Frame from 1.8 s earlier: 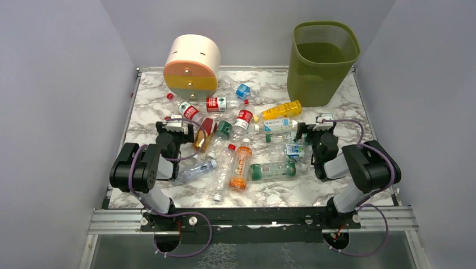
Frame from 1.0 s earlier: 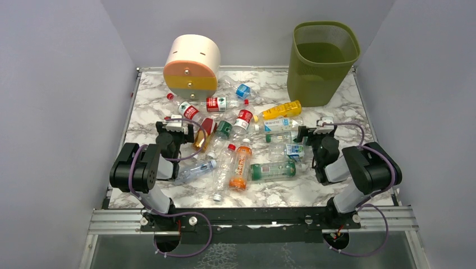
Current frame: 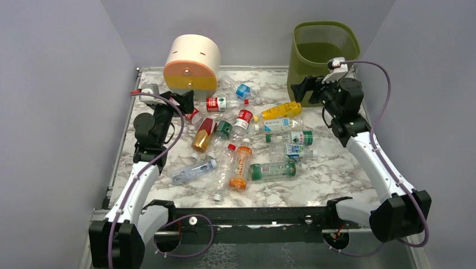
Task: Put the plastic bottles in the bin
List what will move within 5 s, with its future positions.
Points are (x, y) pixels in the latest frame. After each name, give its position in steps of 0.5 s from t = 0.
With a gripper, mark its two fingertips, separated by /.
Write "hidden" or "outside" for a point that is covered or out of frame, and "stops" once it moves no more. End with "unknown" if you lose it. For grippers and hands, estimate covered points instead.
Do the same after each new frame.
orange-label bottle: (241, 165) (241, 165) (241, 165) (241, 165) (241, 165) (241, 145) (241, 124) (253, 96) (284, 54) (337, 31) (331, 52)
wide green tea bottle: (277, 171) (277, 171) (277, 171) (277, 171) (277, 171) (278, 174) (279, 178) (279, 181) (280, 185) (281, 190) (282, 193)
left gripper: (165, 92)/(193, 91) (176, 94)/(200, 103) (183, 98)/(205, 112) (186, 106)/(208, 121) (187, 111)/(212, 126) (186, 113)/(211, 128) (185, 116)/(210, 130) (184, 118)/(209, 132) stops
right gripper: (292, 86)/(299, 102) (275, 104)/(268, 126) (258, 120)/(249, 146) (242, 143)/(250, 152) (237, 157)/(251, 155) (238, 134)/(251, 134) (240, 112)/(252, 113) (255, 81)/(266, 87) (291, 40)/(301, 51) (349, 20)/(355, 34) (345, 29)/(357, 45)

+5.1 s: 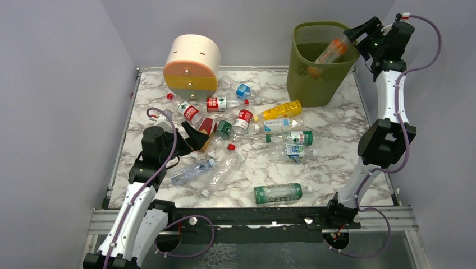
orange-label bottle: (329, 57) (320, 64) stops
wide green tea bottle: (282, 193) (282, 193) (282, 193) (282, 193) (282, 193) (282, 193) (280, 186) (278, 176) (277, 170) (275, 166) (275, 164)
right gripper: (344, 32)/(357, 48) (309, 39)/(326, 53) (281, 93)/(297, 101) (261, 149)/(280, 149) (268, 182)/(288, 181) (274, 198)/(294, 197) (271, 197)/(291, 195) (266, 184)/(286, 184) (262, 174)/(283, 179) (259, 168)/(280, 179) (261, 166)/(281, 178)

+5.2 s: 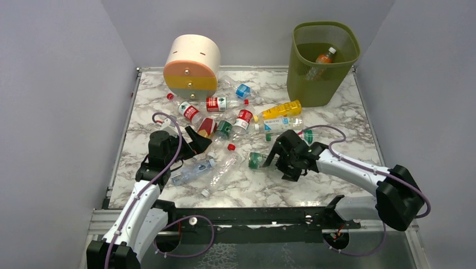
wide green tea bottle: (275, 163) (275, 163) (275, 163) (275, 164) (275, 164) (270, 151) (265, 114) (286, 51) (316, 22) (323, 31) (310, 63)
right gripper: (263, 166)/(283, 178) (258, 155)/(277, 155) (249, 140)/(263, 163) (239, 155)/(258, 173) (237, 158)/(257, 173) (233, 144)/(251, 160) (235, 105)/(249, 124) (268, 46)/(277, 60) (301, 16)/(325, 15) (313, 16)/(332, 19) (303, 17)/(303, 37)

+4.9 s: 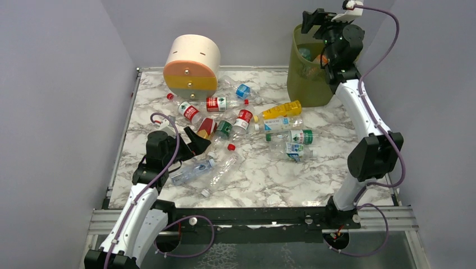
clear bottle with blue-green label: (292, 151) (292, 151) (292, 151) (291, 151) (288, 154) (278, 157) (274, 157) (272, 155) (270, 151) (265, 136) (274, 98)
right gripper: (304, 13)/(303, 33) (294, 51)/(301, 67) (290, 93)/(302, 104) (287, 133)/(304, 140) (286, 143)/(303, 149) (277, 155)/(294, 160) (268, 164)/(285, 166) (264, 167)/(280, 166) (265, 165)/(280, 163) (263, 152)/(277, 151) (271, 115)/(285, 116)

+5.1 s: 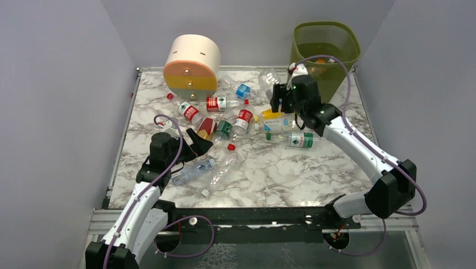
clear bottle with blue-green label: (275, 92) (312, 34) (324, 35) (317, 65) (315, 70) stops
green-capped water bottle: (294, 139) (294, 139) (294, 139) (294, 139) (294, 139) (294, 139) (294, 141) (294, 144) (288, 152) (277, 159) (268, 153)
right gripper: (272, 110)/(286, 111) (304, 47)/(319, 54) (318, 31)/(332, 41) (317, 38)/(331, 50) (311, 69)/(328, 81) (294, 103)/(311, 111) (289, 121)/(305, 127) (287, 132)/(303, 137) (279, 148)/(295, 150) (267, 164)/(282, 163) (261, 162)/(276, 161)

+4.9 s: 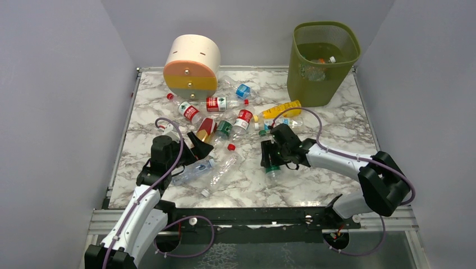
green-capped water bottle: (269, 158) (266, 129) (274, 78) (300, 36) (323, 26) (328, 34) (319, 50) stops
left gripper: (190, 132)/(213, 146) (190, 132)/(213, 146) (190, 132)/(213, 146) (190, 132)/(213, 146) (190, 128)/(213, 143) (188, 120)/(212, 136) (187, 111)/(212, 128) (188, 112)/(212, 132) (189, 115)/(213, 136) (191, 130)/(211, 154) (210, 140)/(216, 166)
right gripper: (263, 166)/(277, 164) (259, 139)/(274, 140) (264, 89)/(280, 92) (289, 41)/(304, 50) (315, 23)/(330, 35) (326, 24)/(342, 39) (326, 30)/(346, 48) (290, 82)/(310, 93) (251, 138)/(272, 141) (251, 153)/(272, 155) (250, 159)/(268, 163)

